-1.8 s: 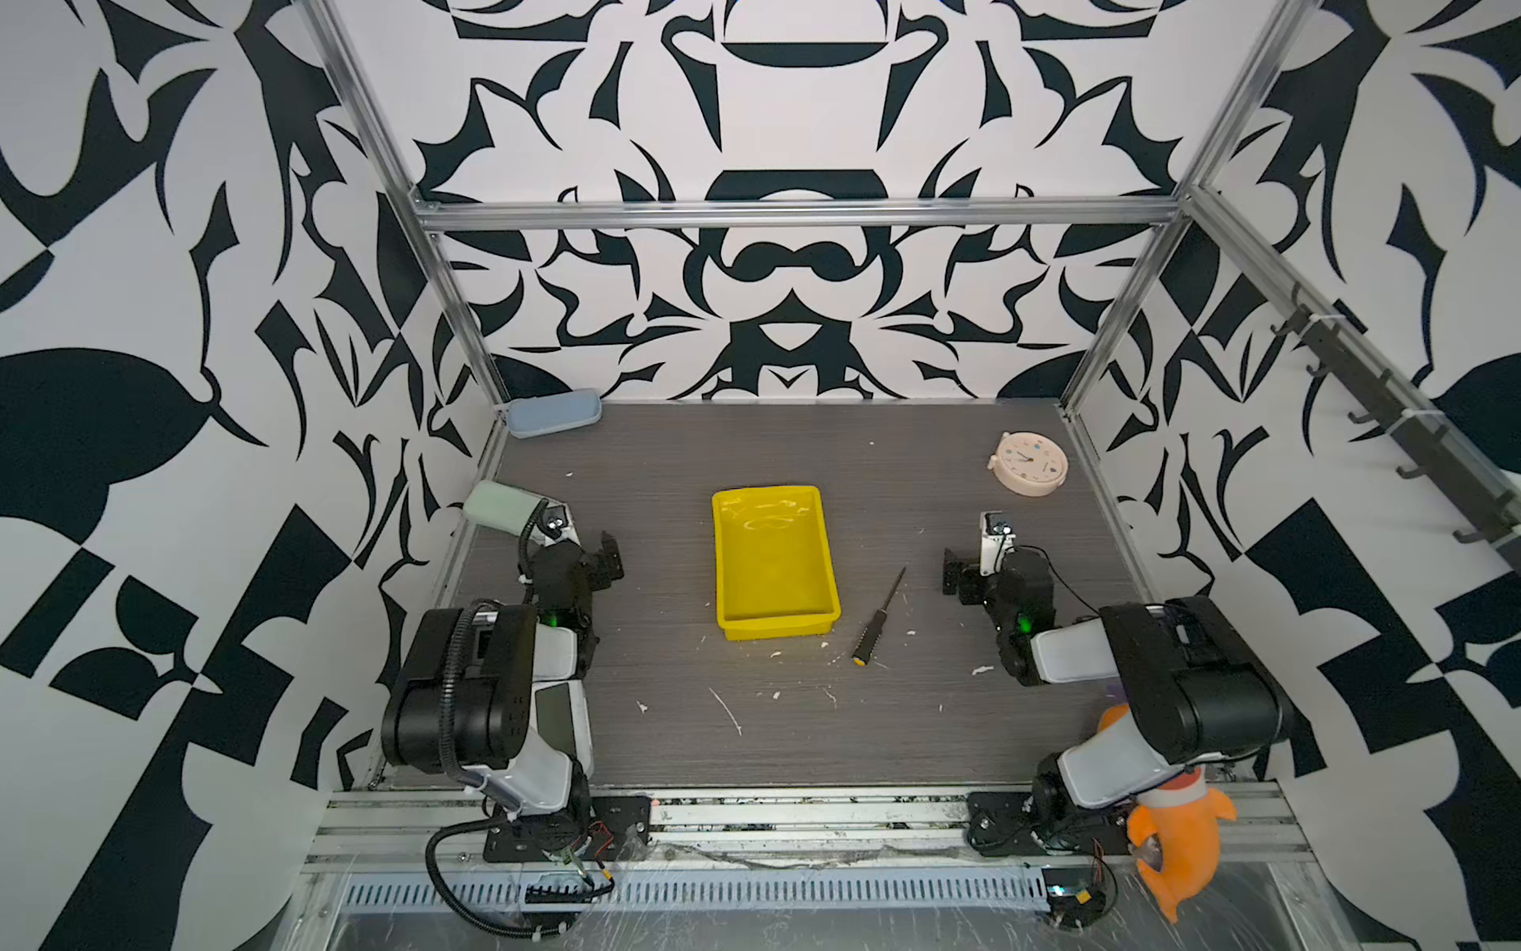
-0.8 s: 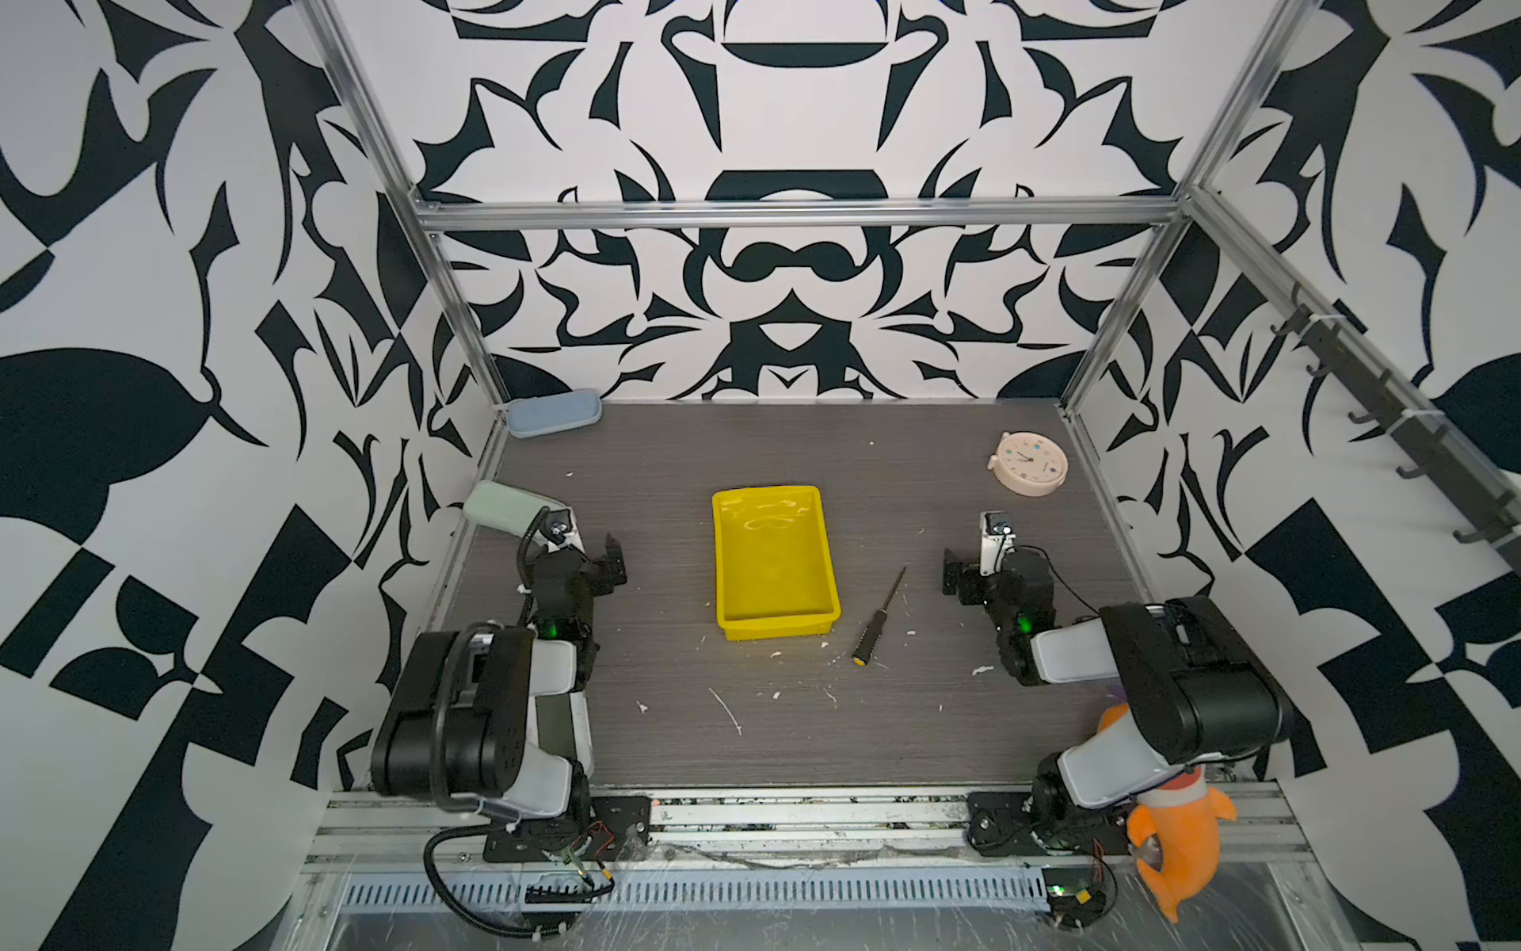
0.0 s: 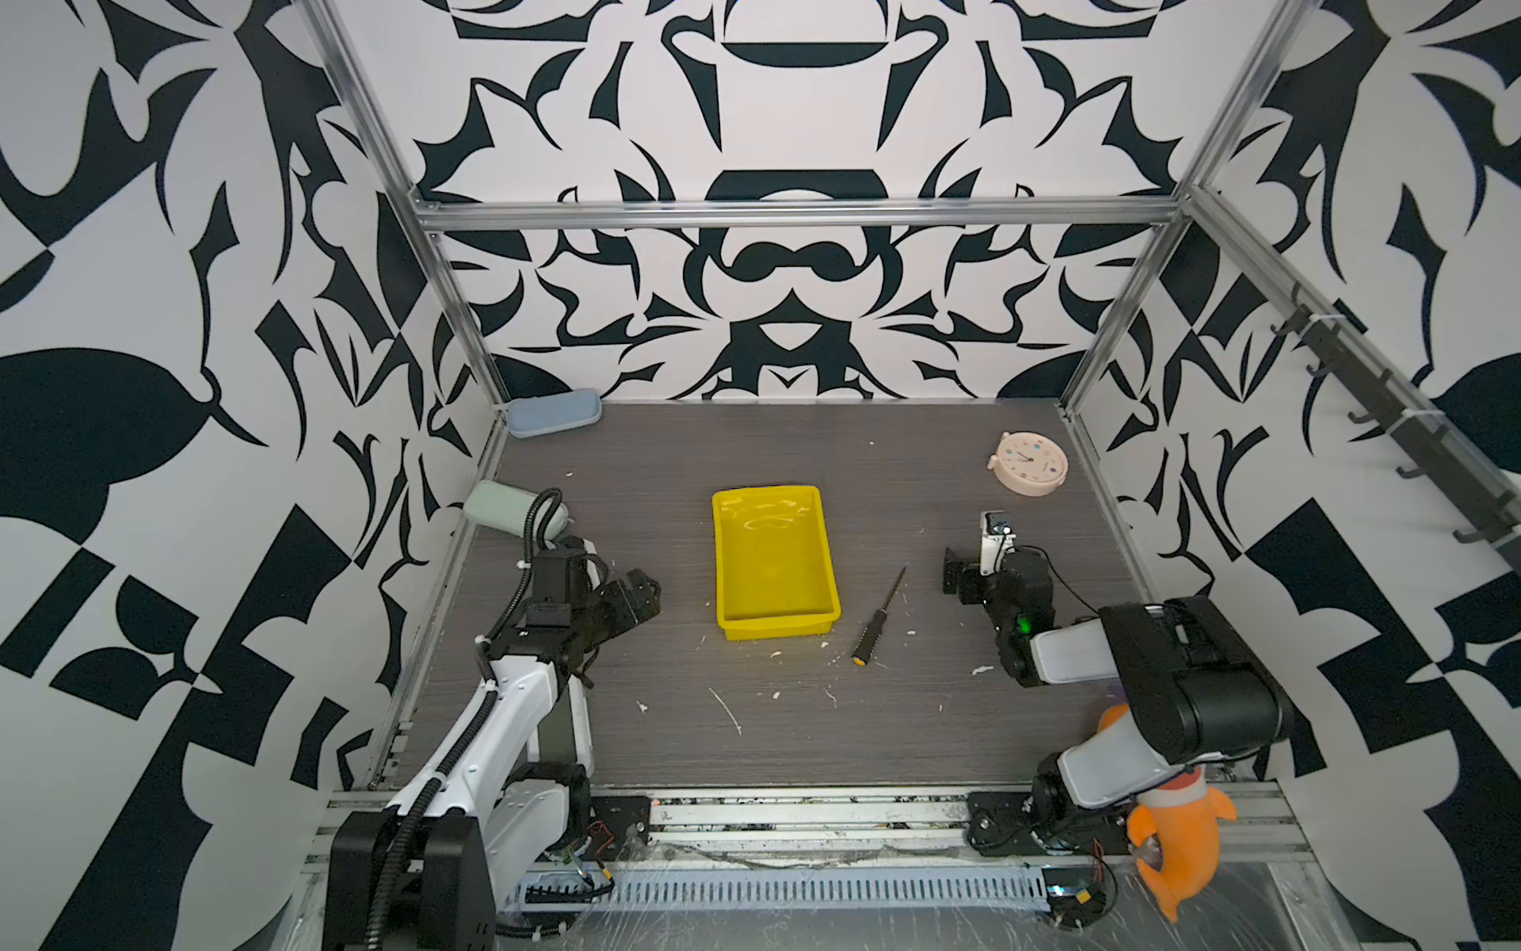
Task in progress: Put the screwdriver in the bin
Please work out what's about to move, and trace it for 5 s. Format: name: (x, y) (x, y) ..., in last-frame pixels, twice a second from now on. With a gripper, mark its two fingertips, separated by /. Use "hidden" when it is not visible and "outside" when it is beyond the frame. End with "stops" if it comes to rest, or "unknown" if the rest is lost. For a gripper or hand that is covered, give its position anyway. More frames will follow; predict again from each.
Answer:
black and yellow screwdriver: (879, 618) (879, 618) (879, 618) (879, 618) (879, 618) (879, 618) (879, 618) (879, 618) (881, 620) hidden (756, 540)
right gripper: (948, 549)/(1017, 549) (948, 554)/(1017, 556) (964, 530)/(1001, 524) (977, 583)/(1000, 566) (928, 607)/(950, 589) (885, 625)/(908, 612) (861, 624)/(890, 630) (861, 626)/(883, 635) (865, 630)/(882, 637) (799, 613)/(815, 619) (747, 580)/(763, 584)

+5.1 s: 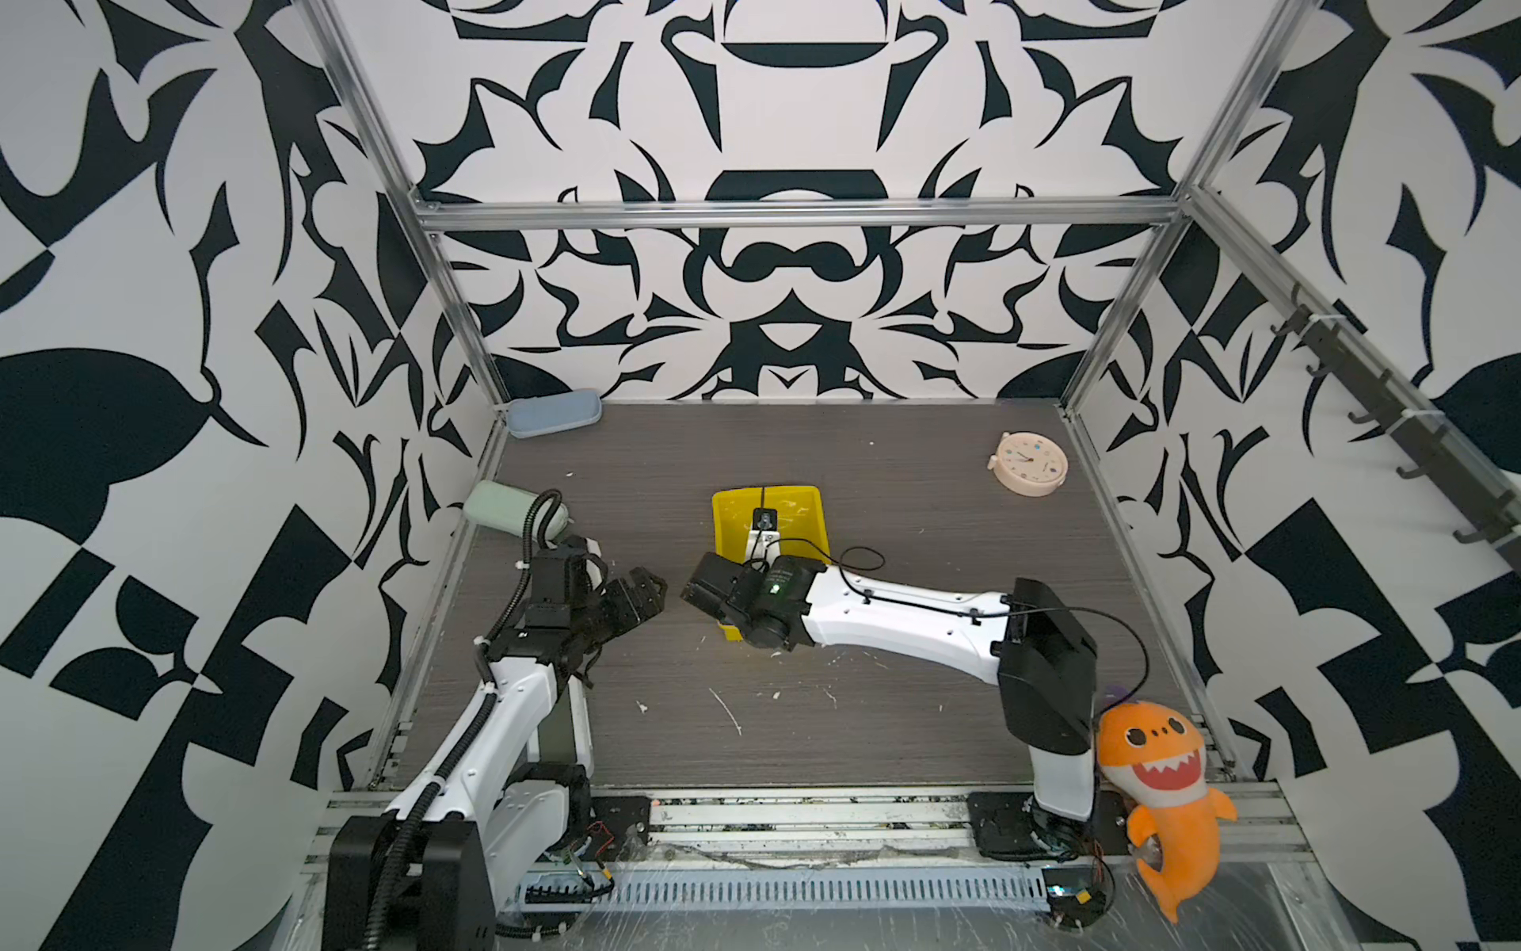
black and yellow screwdriver: (756, 540) (751, 549) (751, 571) stops
left gripper: (639, 568)/(665, 582) (637, 568)/(663, 580) (640, 570)/(666, 585) (640, 566)/(668, 583) (644, 570)/(670, 587) (644, 568)/(670, 585) (646, 568)/(672, 585) (642, 540)/(663, 559) (608, 498)/(631, 525) (553, 503)/(607, 511) (528, 505)/(603, 504)
right gripper: (741, 571)/(758, 575) (737, 573)/(756, 578) (757, 576)/(791, 581) (819, 573)/(896, 570) (913, 577)/(992, 562) (949, 578)/(1023, 563) (957, 566)/(1031, 562) (960, 540)/(1031, 544) stops

